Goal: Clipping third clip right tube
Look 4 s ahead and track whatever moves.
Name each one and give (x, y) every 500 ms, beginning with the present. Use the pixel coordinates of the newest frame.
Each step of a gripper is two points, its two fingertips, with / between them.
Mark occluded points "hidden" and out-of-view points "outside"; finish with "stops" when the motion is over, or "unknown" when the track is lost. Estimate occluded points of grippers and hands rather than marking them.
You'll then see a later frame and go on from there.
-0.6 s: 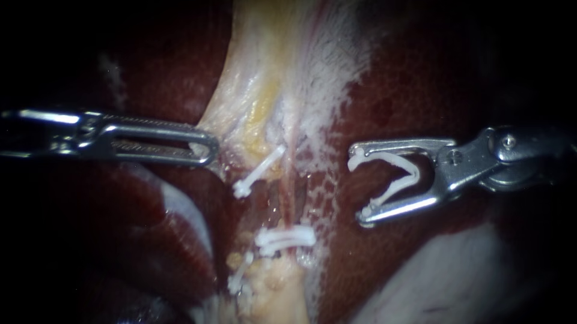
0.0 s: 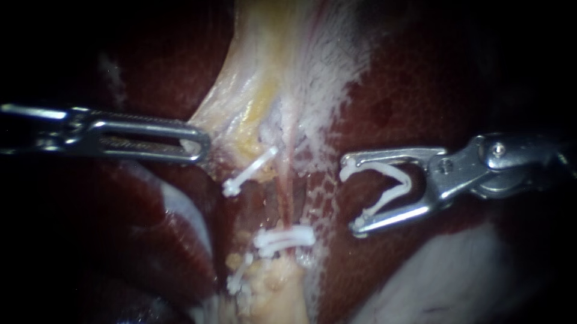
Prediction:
white surgical clip: (377, 191) (345, 203) (316, 213) (297, 219) (285, 221) (277, 222) (276, 219) (274, 216) (272, 214)
gallbladder with clipped duct: (263, 92) (255, 94) (248, 95) stops
thin pink tube with clips: (286, 203) (276, 205) (267, 207) stops
left gripper: (210, 146)/(206, 137) (191, 144)/(186, 135) (175, 142)/(171, 133) stops
right gripper: (343, 161)/(352, 230) (312, 175)/(321, 241) (284, 187)/(292, 250) (267, 193)/(273, 255) (255, 198)/(263, 257) (246, 202)/(255, 256) (244, 206)/(250, 247) (242, 209)/(245, 237) (241, 212)/(241, 229)

